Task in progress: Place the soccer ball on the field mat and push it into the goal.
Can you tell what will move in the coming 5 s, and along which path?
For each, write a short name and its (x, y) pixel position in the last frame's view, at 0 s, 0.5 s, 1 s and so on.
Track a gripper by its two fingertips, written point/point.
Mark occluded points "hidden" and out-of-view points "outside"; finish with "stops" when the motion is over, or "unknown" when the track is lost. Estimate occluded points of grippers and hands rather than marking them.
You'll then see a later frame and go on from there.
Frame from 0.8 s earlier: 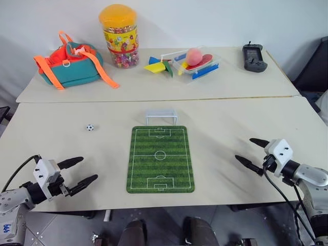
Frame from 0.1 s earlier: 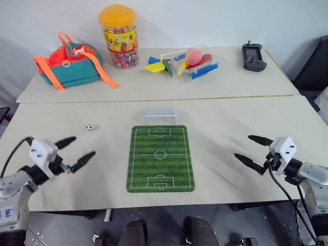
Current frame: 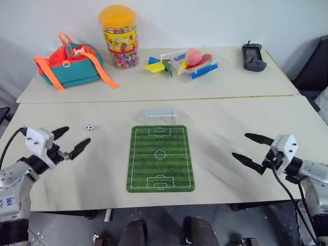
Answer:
small black and white soccer ball: (90, 128) (92, 127) (94, 129) (113, 146) (158, 168) (162, 180) (163, 181) (162, 180) (161, 180) (161, 180) (162, 173)
left gripper: (69, 128)/(91, 139) (82, 121)/(101, 128) (94, 124)/(105, 129) (121, 140)/(126, 146) (168, 164)/(170, 173) (172, 176)/(174, 186) (173, 176)/(176, 186) (172, 173)/(175, 188) (169, 162)/(172, 182) (165, 170)/(168, 186) (166, 187)/(166, 192)
right gripper: (244, 134)/(232, 153) (239, 137)/(230, 159) (245, 138)/(234, 161) (248, 138)/(238, 161) (244, 150)/(239, 176) (244, 155)/(238, 180) (245, 155)/(238, 180) (245, 152)/(238, 177) (246, 151)/(239, 176) (246, 151)/(239, 176) (247, 154)/(240, 178)

